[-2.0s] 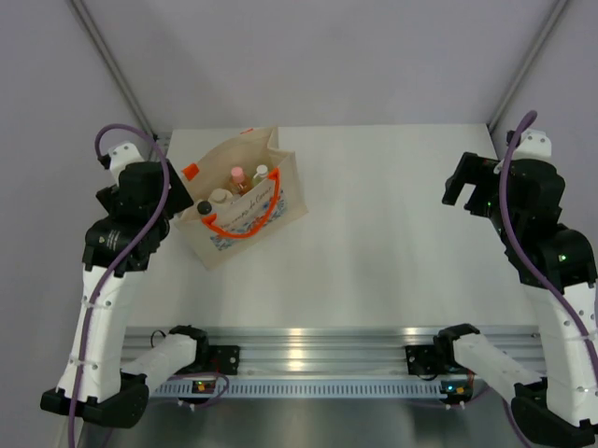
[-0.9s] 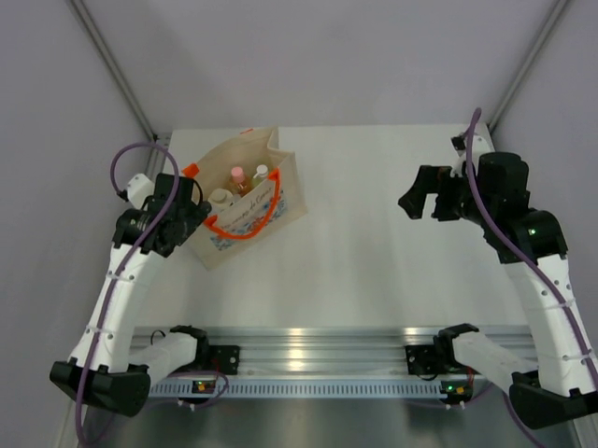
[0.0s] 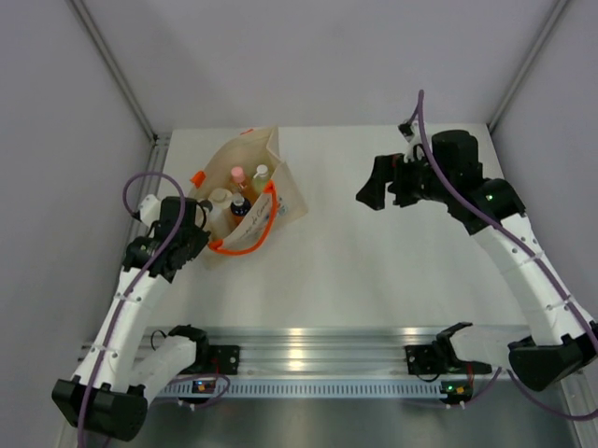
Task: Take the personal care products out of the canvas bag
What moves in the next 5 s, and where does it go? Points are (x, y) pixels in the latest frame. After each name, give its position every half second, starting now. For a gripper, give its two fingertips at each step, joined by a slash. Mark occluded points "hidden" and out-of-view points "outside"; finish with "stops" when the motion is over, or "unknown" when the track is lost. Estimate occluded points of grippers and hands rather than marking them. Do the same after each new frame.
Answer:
orange and navy pump bottle: (242, 214) (242, 214) (242, 214) (242, 214) (242, 214) (242, 214) (242, 214) (242, 214) (243, 211) (245, 202) (246, 185)
robot's right gripper: (358, 196)/(388, 188) (326, 205)/(354, 194) (249, 207)/(273, 192) (219, 202)/(242, 187) (227, 204)/(245, 188) (232, 215)/(245, 199) (232, 212)/(244, 198) (229, 207)/(239, 197) (232, 202)/(238, 196) (231, 185)/(238, 179) (228, 164)/(235, 156)

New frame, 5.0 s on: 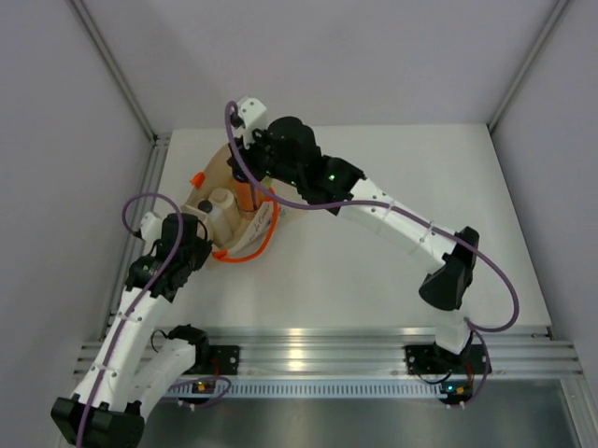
orange and navy pump bottle: (246, 184) (288, 159) (361, 168) (372, 193) (372, 198) stops
robot's right gripper: (228, 161)/(236, 154) (270, 121)/(280, 114) (358, 135)/(367, 132) (376, 168)/(384, 167) (373, 173)/(381, 172) (363, 176)/(381, 172) (328, 158)/(353, 149) (233, 184)/(251, 164) (203, 209)/(219, 190) (203, 223)/(217, 205) (201, 225)/(214, 208)

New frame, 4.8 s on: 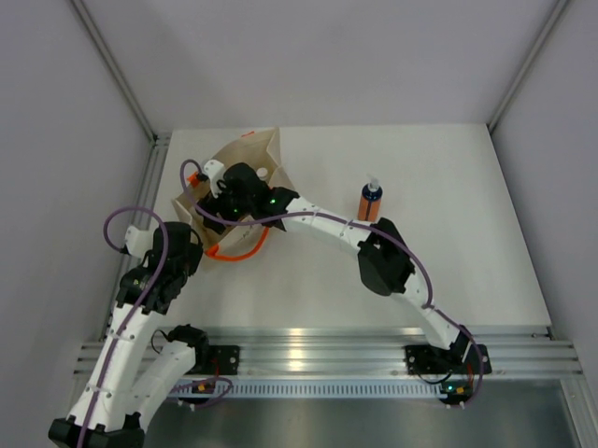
white bottle with dark cap: (214, 223) (214, 223) (214, 223) (214, 221) (216, 204) (225, 173) (296, 183) (348, 207) (358, 239) stops
robot's right gripper: (205, 226)/(219, 209) (199, 223)/(211, 208) (201, 220)/(210, 209) (204, 217)/(214, 206) (202, 200)/(213, 189) (212, 164)/(224, 150) (281, 142)/(298, 129) (338, 189)/(354, 181) (350, 225)/(364, 218) (355, 228)/(369, 222) (354, 227)/(368, 221)

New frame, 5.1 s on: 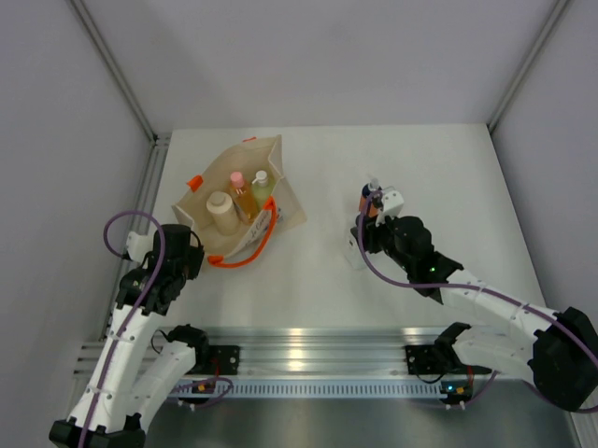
robot's right gripper: (354, 227)/(368, 221) (348, 220)/(373, 208) (325, 176)/(352, 164) (246, 201)/(266, 185) (213, 208)/(230, 191) (203, 204)/(219, 188) (208, 211)/(223, 196) (208, 211)/(222, 197) (210, 206)/(218, 198) (211, 209)/(220, 200) (206, 197)/(215, 188)

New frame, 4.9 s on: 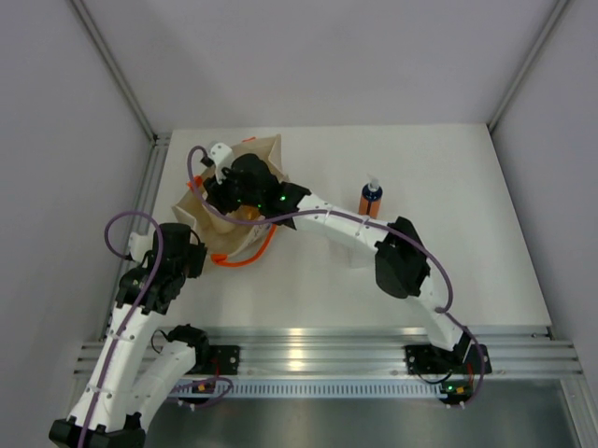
cream cylindrical bottle: (220, 209) (222, 193) (253, 178) (309, 167) (341, 183) (342, 200) (337, 209) stops
robot's right gripper: (207, 201)/(216, 191) (206, 180)/(215, 169) (219, 157)/(230, 144) (288, 135)/(301, 126) (338, 162)/(350, 156) (339, 180)/(350, 175) (333, 195)/(343, 189) (335, 197)/(343, 190) (332, 196)/(337, 187) (331, 200)/(336, 191) (330, 203)/(336, 188)

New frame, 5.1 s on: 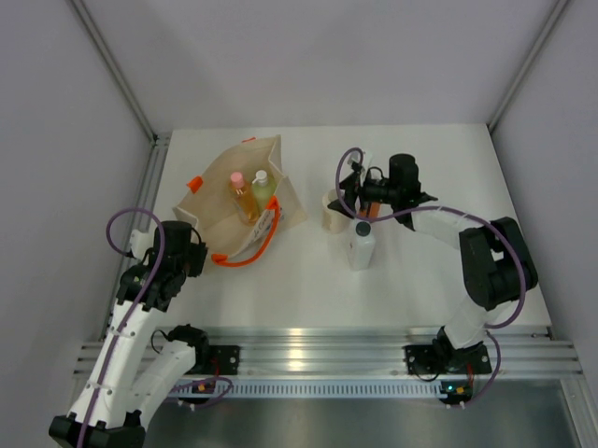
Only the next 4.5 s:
amber bottle with pink cap: (244, 198) (244, 198) (244, 198) (244, 198) (244, 198) (244, 198) (244, 198) (244, 201) (242, 199) (247, 166)
robot's right gripper: (329, 204)/(337, 187) (327, 180)/(337, 161) (278, 168)/(294, 153) (232, 171)/(252, 158) (231, 174)/(250, 163) (231, 185)/(245, 174) (230, 187)/(240, 179) (228, 186)/(235, 180) (227, 188)/(233, 180) (236, 142)/(243, 133)

